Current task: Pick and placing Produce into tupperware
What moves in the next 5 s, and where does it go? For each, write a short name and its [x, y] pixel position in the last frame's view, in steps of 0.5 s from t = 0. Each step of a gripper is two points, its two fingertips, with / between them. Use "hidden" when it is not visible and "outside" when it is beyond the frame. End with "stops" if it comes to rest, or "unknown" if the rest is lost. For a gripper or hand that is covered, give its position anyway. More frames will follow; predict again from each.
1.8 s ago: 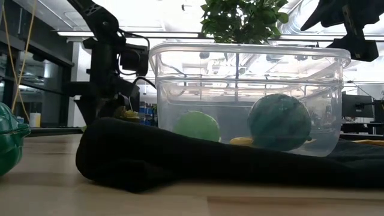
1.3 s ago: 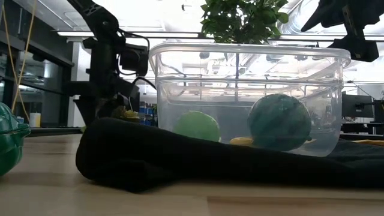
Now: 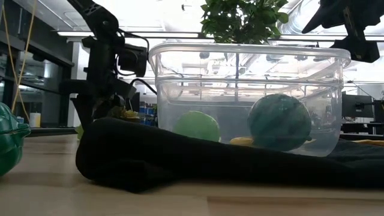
light green star fruit: [89, 128] [89, 128] [89, 128] [89, 128] [89, 128] [89, 128] [89, 128] [88, 128] [90, 124] [119, 95] [148, 67]
robot's left gripper: [103, 121]/[95, 120] [104, 121]/[95, 120] [104, 121]/[94, 120] [104, 121]/[94, 120] [104, 121]/[95, 120] [104, 121]/[95, 120] [104, 121]/[95, 120] [103, 121]/[94, 120] [100, 121]/[91, 119] [128, 97]/[121, 93] [155, 64]/[151, 57]

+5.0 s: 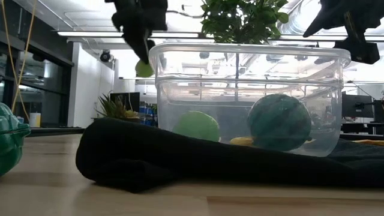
light green star fruit: [150, 65] [153, 53] [154, 41] [158, 25] [171, 9] [185, 5] [192, 12] [198, 20] [201, 36] [204, 51] [208, 52]
robot's left gripper: [157, 61]/[152, 55] [163, 45]/[158, 37] [163, 38]/[155, 28] [166, 25]/[158, 12] [182, 4]/outside [201, 4]/outside [204, 16]/outside [207, 25]/[199, 2] [212, 38]/[205, 15] [213, 52]/[204, 28] [217, 54]/[208, 30]

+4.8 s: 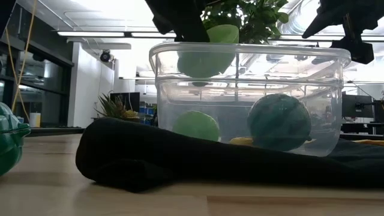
light green star fruit: [208, 53] [209, 52] [210, 64] [210, 76] [211, 78] [223, 116] [226, 125] stops
robot's left gripper: [216, 54]/[207, 30] [217, 54]/[209, 30] [216, 69]/[208, 48] [217, 75]/[209, 55] [217, 75]/[209, 55] [218, 78]/[208, 51] [216, 76]/[208, 56] [207, 75]/[203, 67] [218, 38]/[218, 38] [185, 47]/[185, 47] [145, 17]/[145, 17]

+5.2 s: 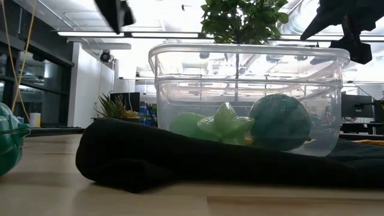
robot's left gripper: [124, 24]/[124, 24] [78, 20]/[78, 20] [21, 40]/[21, 40] outside outside outside outside outside outside outside outside
robot's right gripper: [301, 40]/[310, 62] [301, 39]/[309, 62] [301, 39]/[310, 62] [300, 38]/[309, 61] [292, 40]/[302, 62] [290, 40]/[301, 63] [293, 37]/[302, 61] [296, 33]/[302, 58] stops

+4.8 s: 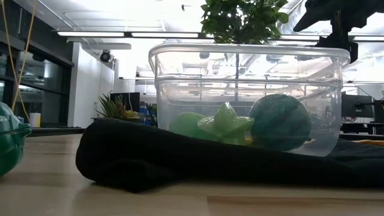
robot's left gripper: outside outside outside outside outside outside [10, 111]/outside [26, 114]/outside [24, 118]/outside [22, 117]/[4, 112] [22, 117]/[4, 112]

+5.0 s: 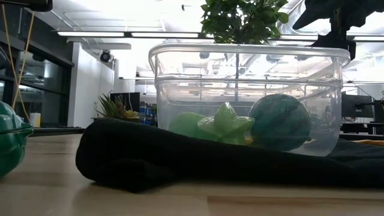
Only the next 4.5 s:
green bell pepper: [7, 138] [7, 138] [7, 138] [7, 138] [6, 127] [5, 116] [7, 87] [16, 36] [76, 22] [117, 18]
robot's left gripper: [22, 117]/[4, 112] [22, 117]/[4, 111] [22, 117]/[3, 111] [22, 117]/[3, 111] [21, 117]/[3, 111] [16, 114]/outside [29, 74]/[5, 57] [48, 36]/[32, 14] [112, 18]/outside [139, 22]/[145, 8]

